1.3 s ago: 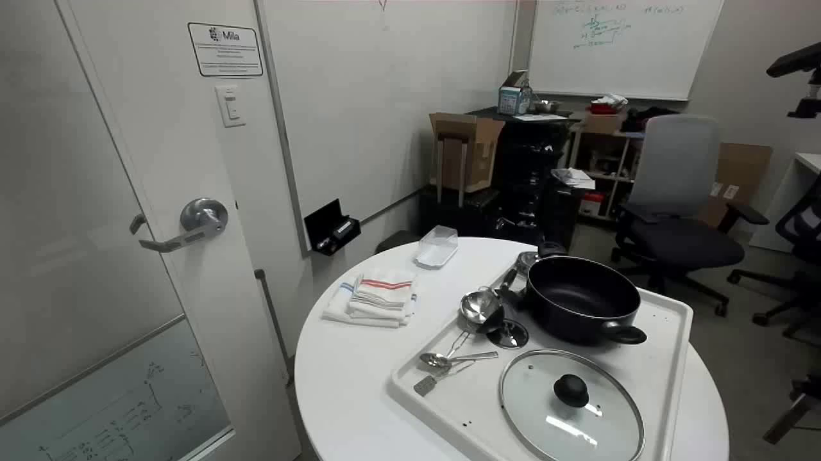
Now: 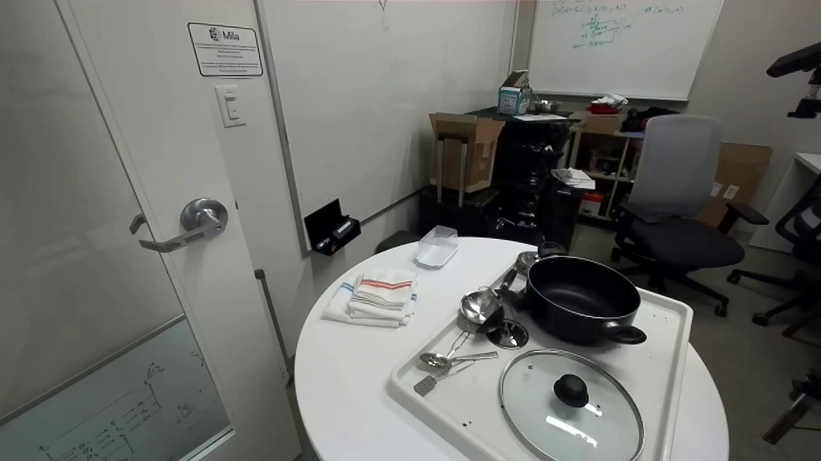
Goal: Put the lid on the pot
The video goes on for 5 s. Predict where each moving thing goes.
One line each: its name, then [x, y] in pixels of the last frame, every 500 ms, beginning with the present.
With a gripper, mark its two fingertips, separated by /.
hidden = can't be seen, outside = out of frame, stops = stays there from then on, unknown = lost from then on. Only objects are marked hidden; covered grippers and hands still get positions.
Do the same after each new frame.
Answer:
gripper: outside outside [766, 174]/[765, 180] [697, 237]/[684, 255] [653, 282]/[633, 307] [622, 303]/[599, 329] [602, 334]/[575, 358] [587, 359]/[559, 383] [581, 373]/[552, 397] [576, 377]/[548, 400] [567, 380]/[551, 393]

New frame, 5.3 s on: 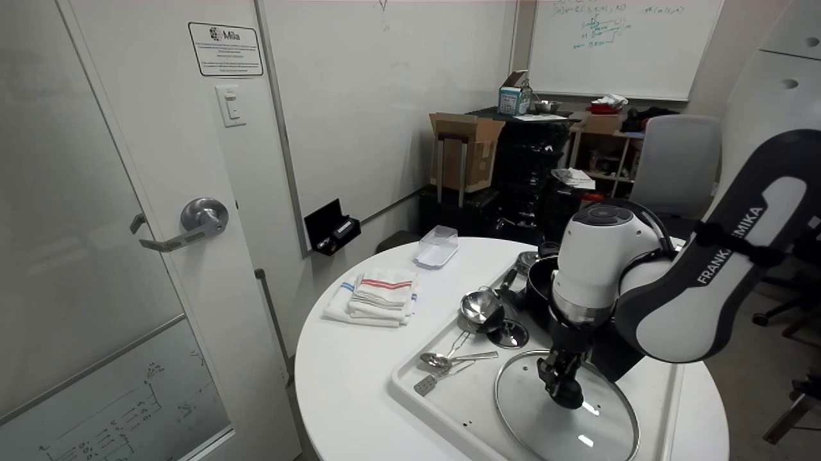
glass lid with black knob: [566, 408] [564, 407] [561, 392] [556, 356] [552, 320] [569, 293] [586, 265] [589, 263] [583, 269] [583, 273] [583, 276]
gripper: [565, 379]/[550, 391] [565, 381]/[550, 393] [560, 364]/[545, 376] [554, 336]/[538, 346] [558, 292]/[540, 296] [577, 259]/[557, 259] [597, 245]/[576, 243] [601, 244]/[580, 242] [595, 252]/[574, 249] stops

